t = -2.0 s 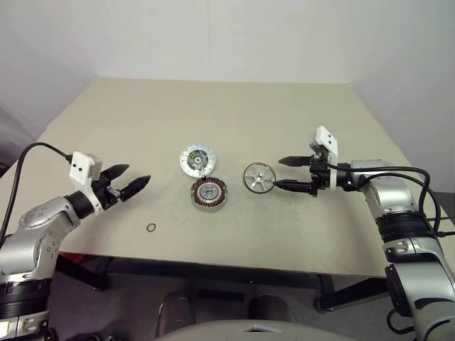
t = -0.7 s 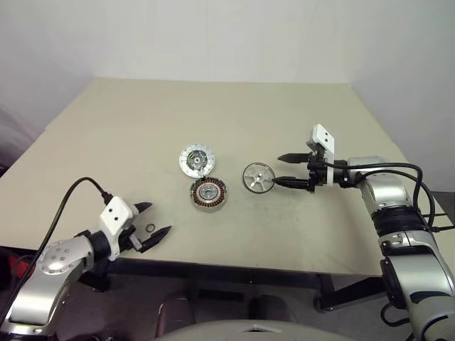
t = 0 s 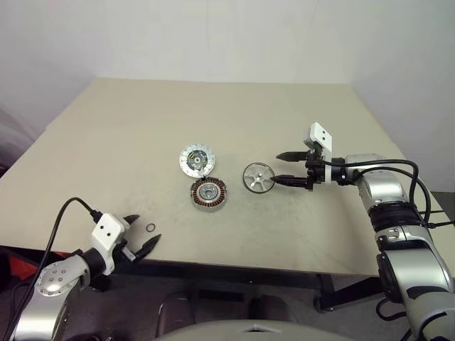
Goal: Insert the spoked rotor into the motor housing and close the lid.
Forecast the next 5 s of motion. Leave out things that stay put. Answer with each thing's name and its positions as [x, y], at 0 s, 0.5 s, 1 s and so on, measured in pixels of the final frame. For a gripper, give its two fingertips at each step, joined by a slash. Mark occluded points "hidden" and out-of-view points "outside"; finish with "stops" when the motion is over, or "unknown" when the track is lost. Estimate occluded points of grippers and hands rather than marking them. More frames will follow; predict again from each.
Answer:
small metal ring washer: [151, 227] [153, 226] [153, 226] [153, 225] [153, 225] [163, 187] [193, 181] [208, 186] [208, 188] stops
left gripper: [140, 215]/[161, 234] [139, 212]/[161, 229] [142, 215]/[161, 228] [147, 219]/[159, 227] [151, 222]/[157, 226] [159, 185]/[166, 188] [189, 179]/[196, 183] [204, 183]/[210, 188] [201, 178]/[211, 188] [198, 174]/[212, 188] [180, 172]/[195, 183]
right gripper: [276, 156]/[270, 178] [274, 152]/[269, 174] [275, 151]/[269, 173] [275, 150]/[269, 171] [275, 148]/[269, 170] [272, 148]/[266, 169] [272, 147]/[264, 168] [270, 146]/[262, 168] [270, 147]/[262, 168] [269, 148]/[262, 168] [251, 157]/[246, 174]

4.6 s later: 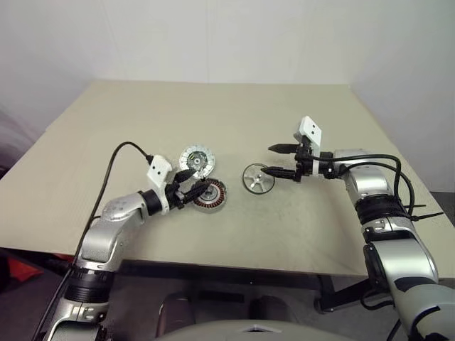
left gripper: [196, 170]/[210, 183] [176, 173]/[192, 183] [156, 176]/[173, 184] [140, 178]/[158, 185] [139, 177]/[157, 184] [137, 176]/[155, 182] [136, 176]/[154, 182] [134, 175]/[152, 181] [127, 172]/[146, 179] [119, 169]/[139, 175] [112, 167]/[132, 173]
right gripper: [268, 148]/[261, 169] [247, 160]/[242, 175] [226, 172]/[224, 181] [210, 182]/[210, 186] [213, 179]/[212, 183] [211, 177]/[210, 182] [210, 180]/[208, 185] [209, 183]/[208, 188] [212, 184]/[211, 189] [210, 185]/[209, 190] [205, 187]/[204, 191]

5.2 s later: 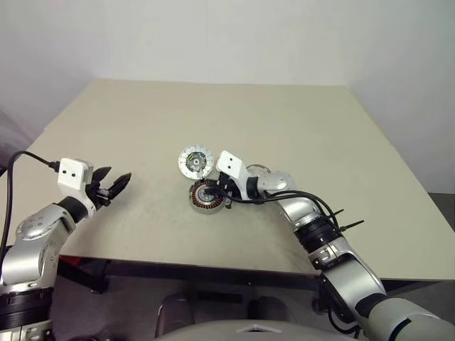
left gripper: [112, 167]/[132, 173] [111, 166]/[131, 172] [110, 166]/[130, 172] [108, 165]/[128, 171] [106, 163]/[126, 169] [106, 161]/[127, 168] [104, 161]/[124, 168] stops
right gripper: [205, 187]/[204, 191] [210, 181]/[209, 186] [210, 182]/[209, 187] [204, 187]/[204, 192] [202, 189]/[201, 194] [208, 186]/[208, 191] [207, 187]/[207, 192] [203, 185]/[202, 191] [206, 183]/[205, 188] [218, 184]/[218, 189] [213, 187]/[212, 192]

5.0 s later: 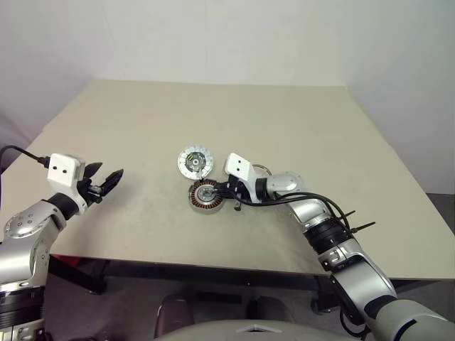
right gripper: [213, 187]/[212, 192] [211, 187]/[210, 192] [205, 183]/[205, 188] [200, 182]/[200, 186] [202, 184]/[202, 189] [208, 183]/[207, 188] [209, 183]/[208, 187] [209, 183]/[208, 187] [205, 181]/[205, 185] [209, 183]/[209, 188] [211, 185]/[211, 189]

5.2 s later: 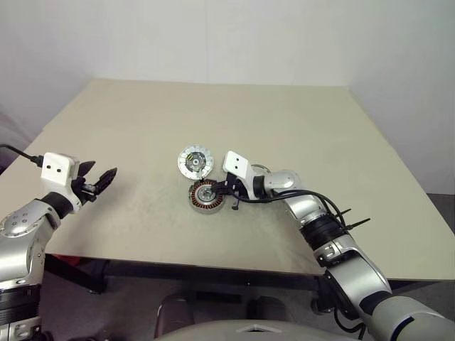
left gripper: [95, 161]/[117, 168] [94, 161]/[116, 167] [94, 160]/[116, 166] [92, 165]/[114, 171] [91, 165]/[113, 171] [92, 165]/[114, 171] [92, 162]/[114, 168] [96, 161]/[117, 168] [126, 159]/[145, 166] [134, 162]/[152, 170] [135, 164]/[153, 172]
right gripper: [211, 185]/[211, 190] [209, 186]/[209, 190] [215, 185]/[215, 190] [211, 190]/[211, 194] [203, 190]/[203, 195] [205, 188]/[205, 193] [203, 189]/[203, 193] [209, 174]/[209, 178] [263, 155]/[258, 165] [275, 164]/[274, 169] [272, 174]/[275, 177]

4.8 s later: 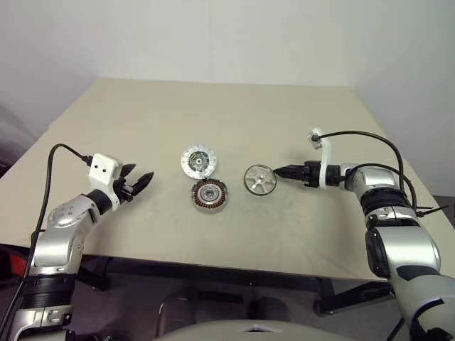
spoked rotor: [259, 180] [260, 181] [261, 184] [231, 173] [217, 186] [219, 183] [223, 186] [230, 182] [238, 172] [230, 182] [220, 188]
round silver lid with circuit board: [198, 162] [198, 162] [198, 162] [200, 161] [199, 161] [191, 167] [187, 169] [181, 180] [178, 195] stops
right gripper: [274, 170]/[276, 173] [270, 180]/[273, 182] [268, 185]/[270, 188] [240, 174]/[242, 176] [225, 183]/[227, 185] [227, 177]/[229, 180] [231, 178]/[233, 181] [238, 174]/[240, 177] [246, 165]/[248, 168] [237, 173]/[239, 176] [228, 178]/[230, 181]

